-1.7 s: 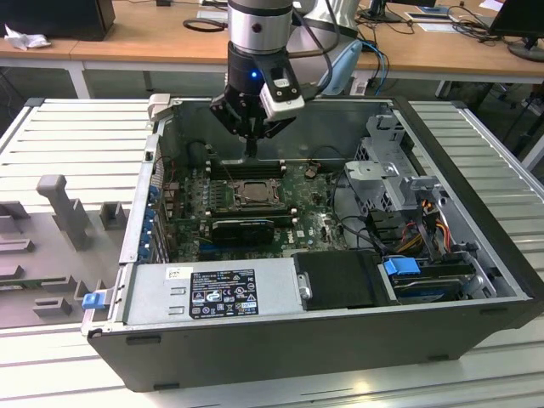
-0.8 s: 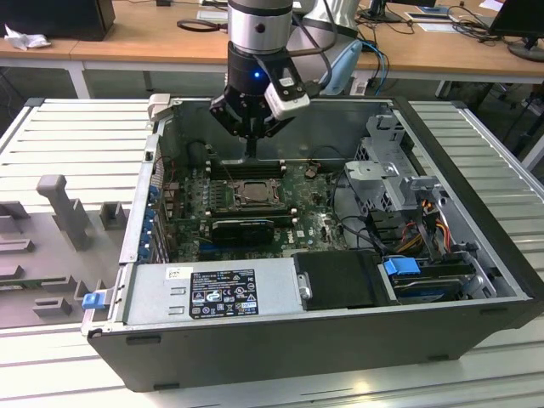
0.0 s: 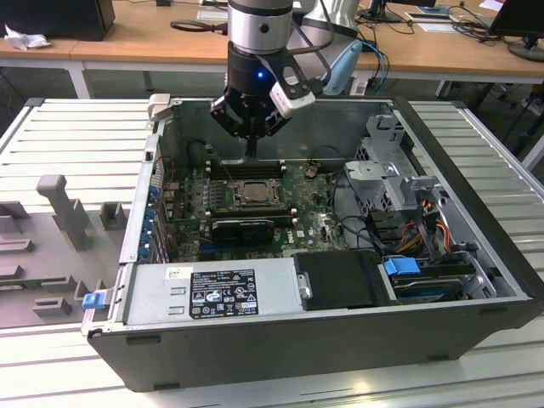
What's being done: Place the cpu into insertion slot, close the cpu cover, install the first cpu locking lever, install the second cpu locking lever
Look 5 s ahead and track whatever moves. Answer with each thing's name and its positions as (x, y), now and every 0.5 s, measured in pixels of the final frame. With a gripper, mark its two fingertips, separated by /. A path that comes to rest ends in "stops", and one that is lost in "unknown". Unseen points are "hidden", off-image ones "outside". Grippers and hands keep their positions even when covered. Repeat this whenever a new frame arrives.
metal cpu locking lever: (225, 169) (225, 169) (225, 169) (225, 169) (225, 169) (225, 169) (225, 169) (237, 171) (248, 173) stops
gripper: (251, 165)/(250, 165) (250, 165)/(249, 166) (235, 168)/(235, 168) (224, 172)/(223, 172) (212, 176)/(211, 176) (207, 178)/(207, 178) (208, 172)/(207, 172) (222, 169)/(222, 169) (239, 170)/(238, 170) (247, 169)/(247, 169) (249, 170)/(249, 170)

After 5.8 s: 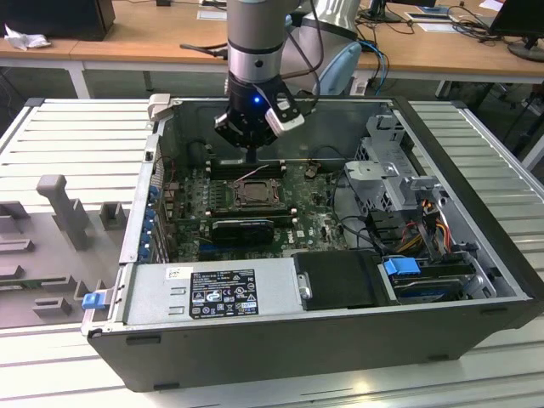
gripper: (251, 170)/(250, 170) (252, 173)/(252, 173) (254, 176)/(254, 176) (257, 178)/(257, 178) (260, 180)/(259, 181) (262, 182)/(261, 182) stops

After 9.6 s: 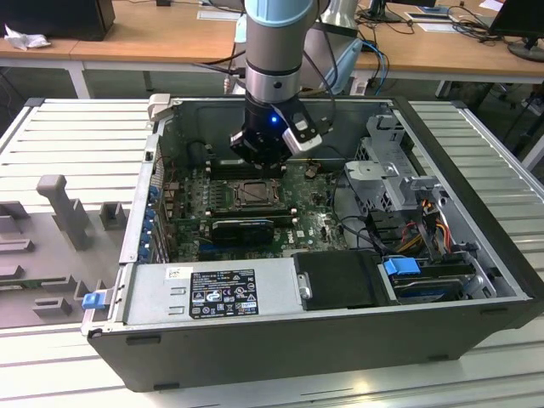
gripper: (265, 187)/(265, 187) (266, 184)/(265, 184) (266, 187)/(266, 187) (267, 189)/(266, 189) (267, 188)/(266, 188) (267, 182)/(267, 182) (268, 181)/(267, 181) (268, 185)/(268, 185) (269, 188)/(269, 189) (270, 195)/(269, 195) (269, 204)/(269, 204)

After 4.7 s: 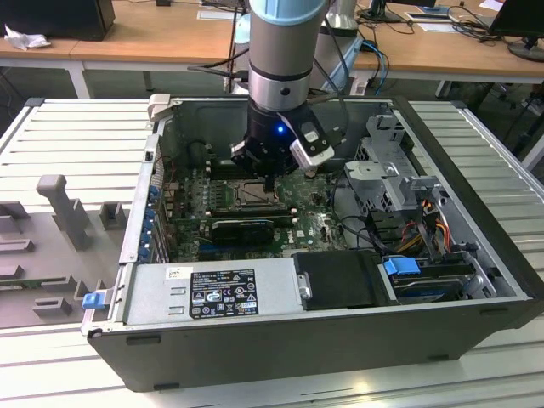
gripper: (270, 199)/(269, 199) (267, 206)/(267, 206) (257, 208)/(257, 208) (247, 211)/(246, 211) (244, 216)/(244, 216) (243, 219)/(243, 219) (242, 218)/(241, 218) (237, 218)/(237, 218) (234, 220)/(234, 220) stops

